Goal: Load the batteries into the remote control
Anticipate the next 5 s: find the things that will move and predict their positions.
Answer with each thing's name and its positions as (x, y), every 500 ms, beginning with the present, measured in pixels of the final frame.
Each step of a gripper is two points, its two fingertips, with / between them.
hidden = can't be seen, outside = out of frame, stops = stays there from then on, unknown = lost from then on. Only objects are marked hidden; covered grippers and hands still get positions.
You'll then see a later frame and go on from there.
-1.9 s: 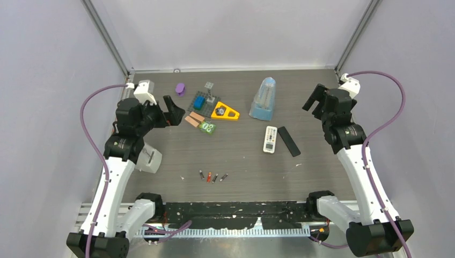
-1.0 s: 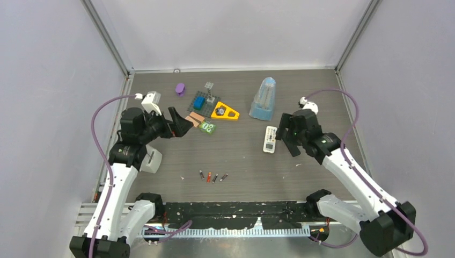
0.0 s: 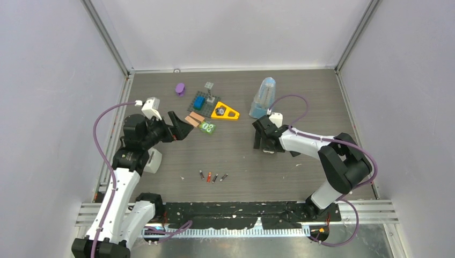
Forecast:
white remote control: (270, 140) (261, 135) (225, 127) (222, 130) (219, 128) (215, 130) (207, 136) (207, 138) (208, 138) (210, 131) (216, 113)
beige battery cover: hidden hidden hidden hidden hidden hidden hidden hidden hidden (210, 117) (217, 101)
left gripper: (193, 127)/(171, 111) (198, 129)/(173, 113) (215, 124)/(209, 120) (222, 120)/(216, 116) (223, 120)/(216, 117) (220, 121)/(214, 118) (213, 127)/(208, 124) (214, 128)/(209, 125) (215, 126)/(198, 109) (214, 123)/(204, 116) (218, 121)/(212, 119)
right gripper: (255, 148)/(274, 150) (255, 145)/(267, 146) (225, 141)/(231, 139) (223, 143)/(228, 139) (220, 140)/(226, 138) (221, 140)/(228, 142) (211, 145)/(225, 153) (203, 140)/(217, 148) (200, 137)/(214, 146) (206, 131)/(215, 133) (213, 113)/(220, 114)

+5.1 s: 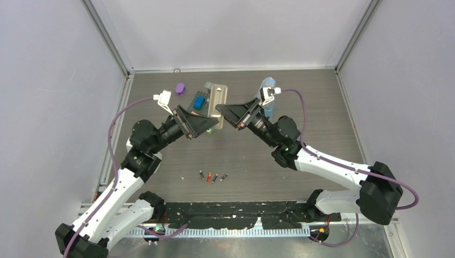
white remote control: (218, 106) (218, 106) (220, 119) (222, 143) (220, 148) (218, 137) (218, 129) (218, 129) (221, 134) (226, 143) (230, 152)
beige battery cover: (219, 94) (219, 93) (224, 107) (229, 135) (228, 139) (228, 131) (230, 126) (230, 125) (232, 132) (236, 142) (239, 152)
left gripper: (219, 121)/(213, 118) (220, 121)/(214, 118) (220, 137)/(214, 133) (214, 161)/(208, 152) (213, 165)/(207, 155) (214, 154)/(202, 139) (210, 140)/(199, 132) (211, 135)/(203, 130) (215, 138)/(208, 134) (221, 144)/(214, 141) (227, 151)/(221, 147)
right gripper: (215, 107)/(222, 108) (215, 106)/(222, 107) (222, 114)/(227, 111) (227, 146)/(233, 126) (223, 149)/(232, 133) (220, 137)/(228, 131) (222, 129)/(230, 125) (223, 127)/(230, 124) (227, 131)/(234, 130) (232, 138)/(240, 139) (238, 144)/(247, 149)

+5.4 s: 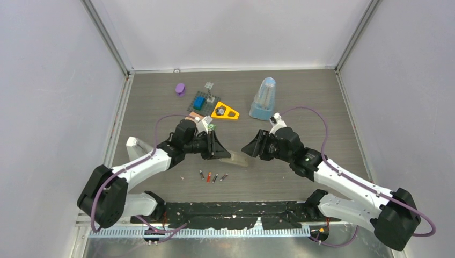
white remote control: (234, 158) (234, 159) (234, 161) (235, 162) (235, 163) (235, 164) stops
beige battery cover: (242, 160) (242, 162) (242, 163) (243, 164) (243, 165) (243, 167) stops
left gripper: (231, 156)/(225, 153) (231, 157)/(225, 154) (231, 158)/(225, 155) (232, 159)/(225, 157) (232, 160)/(225, 158) (232, 161)/(225, 160) stops
right gripper: (242, 150)/(252, 156) (242, 152)/(252, 158) (242, 154)/(252, 160) (243, 157)/(252, 162) (243, 159)/(252, 164) (244, 162)/(251, 166) (244, 164)/(251, 168) stops

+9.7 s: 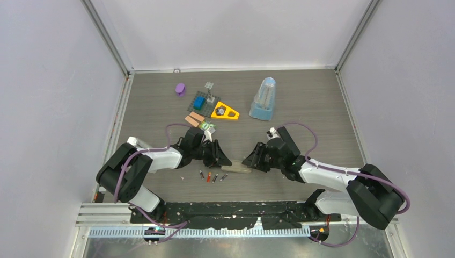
white remote control: (236, 167) (235, 165) (234, 165) (233, 164) (232, 161) (226, 160) (223, 167) (219, 166) (214, 158) (209, 150) (208, 148)
beige battery cover: (244, 168) (243, 166) (242, 165) (244, 165) (257, 165) (267, 167) stops
left gripper: (232, 164)/(225, 163) (231, 163)/(224, 162) (230, 162)/(223, 162) (230, 162)/(223, 161) (230, 159)/(222, 158) (223, 159)/(218, 156) (218, 166)/(215, 160) (217, 165)/(213, 159) (217, 157)/(212, 151) (218, 148)/(211, 142) (215, 143)/(209, 140)
right gripper: (242, 162)/(251, 168) (240, 160)/(249, 166) (239, 159)/(248, 165) (240, 156)/(250, 162) (244, 139)/(252, 148) (240, 151)/(253, 160) (231, 177)/(241, 169) (223, 186)/(228, 167) (215, 178)/(222, 163) (207, 170)/(216, 160) (205, 167)/(215, 158)

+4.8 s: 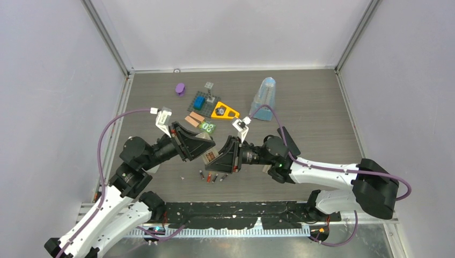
white remote control: (208, 148) (209, 146) (187, 136) (180, 140) (175, 143) (173, 145) (173, 146) (178, 148) (199, 152) (213, 154) (214, 154)
small black battery: (215, 177) (215, 177) (215, 177) (215, 177) (215, 177) (215, 177) (215, 177) hidden (230, 145) (220, 149) (216, 154)
left gripper: (215, 144)/(209, 140) (214, 141)/(208, 138) (190, 128)/(183, 131) (185, 131)/(177, 133) (181, 134)/(173, 135) (178, 136)/(171, 138) (178, 137)/(171, 139) (184, 138)/(175, 140) (206, 140)/(197, 141) (218, 139)/(211, 142) (219, 138)/(211, 142)
right gripper: (205, 167)/(215, 159) (206, 166)/(217, 156) (213, 151)/(232, 160) (212, 164)/(226, 169) (211, 177)/(221, 177) (211, 178)/(220, 179) (213, 178)/(219, 178) (214, 175)/(219, 176) (224, 152)/(227, 156) (219, 146)/(222, 151) (214, 150)/(218, 155)

